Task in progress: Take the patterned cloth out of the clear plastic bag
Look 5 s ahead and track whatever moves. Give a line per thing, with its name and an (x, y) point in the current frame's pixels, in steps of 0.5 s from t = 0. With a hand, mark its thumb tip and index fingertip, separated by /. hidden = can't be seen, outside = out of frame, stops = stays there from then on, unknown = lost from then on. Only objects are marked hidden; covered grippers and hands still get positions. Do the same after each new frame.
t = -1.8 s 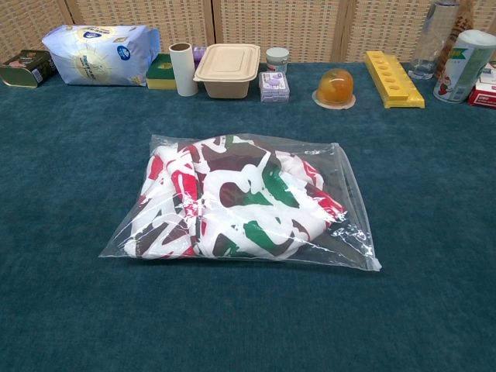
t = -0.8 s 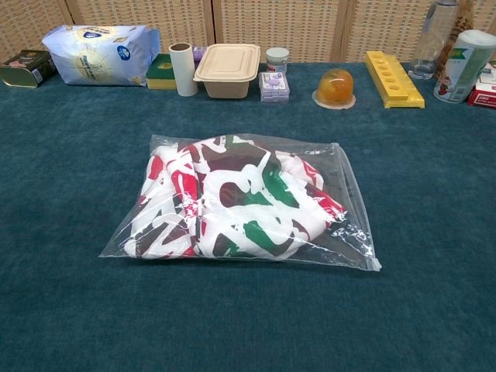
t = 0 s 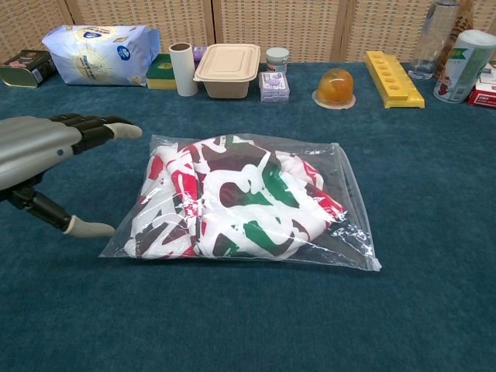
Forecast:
clear plastic zip bag: (244, 203) (270, 194) (307, 185) (310, 188) (310, 188) (311, 190) (292, 179) (318, 139) (341, 93) (373, 125) (391, 138)
red, green and white patterned cloth: (229, 199) (254, 184) (293, 174) (295, 177) (295, 177) (298, 181) (274, 185) (298, 155) (322, 104) (360, 143) (379, 157)
left hand: (112, 231)/(140, 133) (182, 181)/(194, 102) (219, 140)/(229, 73) (201, 138)/(239, 68) (254, 173)/(310, 105) (294, 195)/(347, 139) (305, 186)/(326, 147) (320, 140)/(329, 99) (325, 102)/(338, 58) (358, 143)/(376, 99) (376, 157)/(395, 113)

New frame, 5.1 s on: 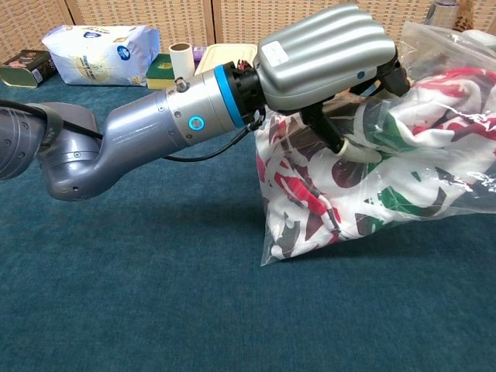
clear plastic zip bag: (394, 139) (401, 151) (403, 151) (403, 140) (406, 139) (410, 143) (408, 140) (413, 144) (416, 157) (409, 174) (383, 182)
red, green and white patterned cloth: (381, 158) (389, 169) (391, 168) (391, 159) (396, 158) (401, 162) (400, 160) (402, 162) (401, 171) (391, 184) (358, 191)
left hand: (379, 158)/(398, 115) (387, 168)/(408, 126) (390, 167)/(410, 125) (389, 155)/(409, 113) (398, 153)/(417, 111) (405, 155)/(423, 113) (402, 148)/(415, 104) (390, 144)/(402, 90) (356, 124)/(399, 36) (283, 138)/(340, 59) (226, 155)/(277, 101)
right hand: outside (494, 128)/(481, 37) (494, 136)/(466, 53) (493, 136)/(469, 63) (484, 137)/(460, 53) (473, 144)/(449, 57) (466, 137)/(460, 55) (464, 126)/(469, 63) (468, 126)/(468, 80) (464, 151)/(451, 105) (424, 175)/(406, 134)

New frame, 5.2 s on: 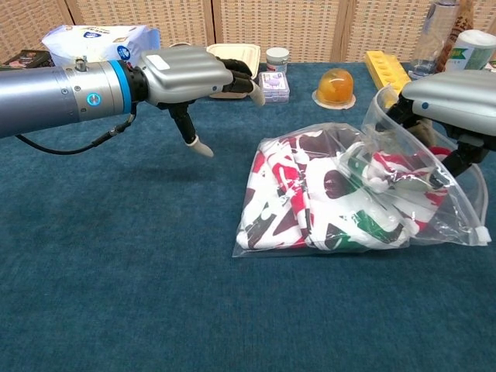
clear plastic zip bag: (368, 184) (373, 185) (374, 192) (374, 196) (374, 197) (377, 198) (383, 198) (379, 195) (372, 189) (344, 169) (288, 163)
red, green and white patterned cloth: (339, 191) (347, 192) (351, 199) (351, 204) (352, 205) (356, 205) (362, 204) (362, 202) (360, 197) (352, 182) (352, 160)
left hand: (212, 155)/(261, 104) (246, 161)/(279, 129) (246, 170)/(259, 153) (234, 170)/(243, 156) (236, 168)/(250, 149) (239, 166)/(269, 137) (260, 163)/(272, 149) (259, 161)/(254, 156) (246, 157)/(240, 154) (210, 141)/(205, 139) (161, 124)/(157, 121)
right hand: (400, 182)/(383, 144) (417, 184)/(406, 145) (432, 186)/(418, 149) (436, 188)/(421, 151) (440, 190)/(425, 152) (444, 187)/(430, 150) (449, 186)/(433, 150) (449, 184)/(435, 148) (454, 181)/(439, 143) (459, 164)/(454, 131) (465, 135)/(476, 103)

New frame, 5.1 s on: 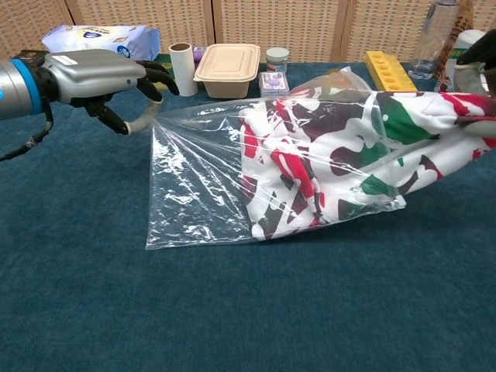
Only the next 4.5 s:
clear plastic zip bag: (275, 163) (155, 155) (147, 194) (138, 184) (97, 196) (96, 211) (89, 229) (72, 258) (66, 260) (66, 260)
red, green and white patterned cloth: (353, 156) (397, 139) (407, 172) (401, 187) stops
left hand: (150, 121)/(146, 118) (47, 91)/(42, 87) (48, 127)/(74, 83) (40, 95)/(57, 43) outside outside outside outside outside outside

